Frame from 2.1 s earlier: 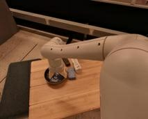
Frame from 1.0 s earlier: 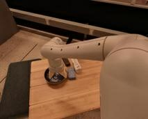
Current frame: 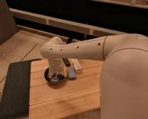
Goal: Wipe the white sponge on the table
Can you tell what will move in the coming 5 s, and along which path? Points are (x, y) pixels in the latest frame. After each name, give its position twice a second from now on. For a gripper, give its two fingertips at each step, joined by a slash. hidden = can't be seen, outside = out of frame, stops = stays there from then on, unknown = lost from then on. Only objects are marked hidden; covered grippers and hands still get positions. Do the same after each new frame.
robot's right gripper: (52, 78)/(66, 76) (51, 67)/(65, 64) (52, 66)/(66, 64) (65, 64)/(79, 64) (68, 63)/(82, 65) (72, 68)/(84, 70) (72, 69)/(84, 72) (71, 69)/(84, 71) (73, 71)/(85, 72) (73, 72)/(86, 74) (73, 72)/(85, 74)

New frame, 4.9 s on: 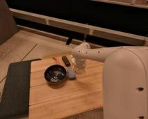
blue-grey sponge: (72, 74) (72, 74) (72, 74) (72, 74) (72, 74) (73, 75) (73, 76) (78, 78) (78, 75) (73, 74) (71, 77)
robot's right gripper: (73, 72)/(85, 73) (72, 73)/(83, 74) (70, 75)/(81, 76) (70, 75)/(81, 76) (73, 76)/(76, 76) (74, 77)/(75, 77) (74, 78)/(75, 78) (79, 79)/(80, 79) (79, 77)/(80, 77) (74, 75)/(75, 75) (70, 79)/(71, 79)

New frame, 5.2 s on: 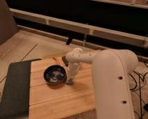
blue-grey sponge: (71, 79) (77, 78) (78, 75) (75, 73) (71, 73) (71, 75) (74, 76) (73, 73) (71, 73) (70, 73) (71, 74)
robot's right gripper: (71, 80)/(72, 80) (78, 80)/(79, 80) (79, 76)/(80, 76) (74, 74)/(74, 74) (69, 75)/(70, 75) (71, 79)/(71, 79) (76, 76)/(77, 76) (74, 74)/(74, 74) (71, 74)/(72, 74) (67, 76)/(74, 76) (66, 74)/(79, 75)

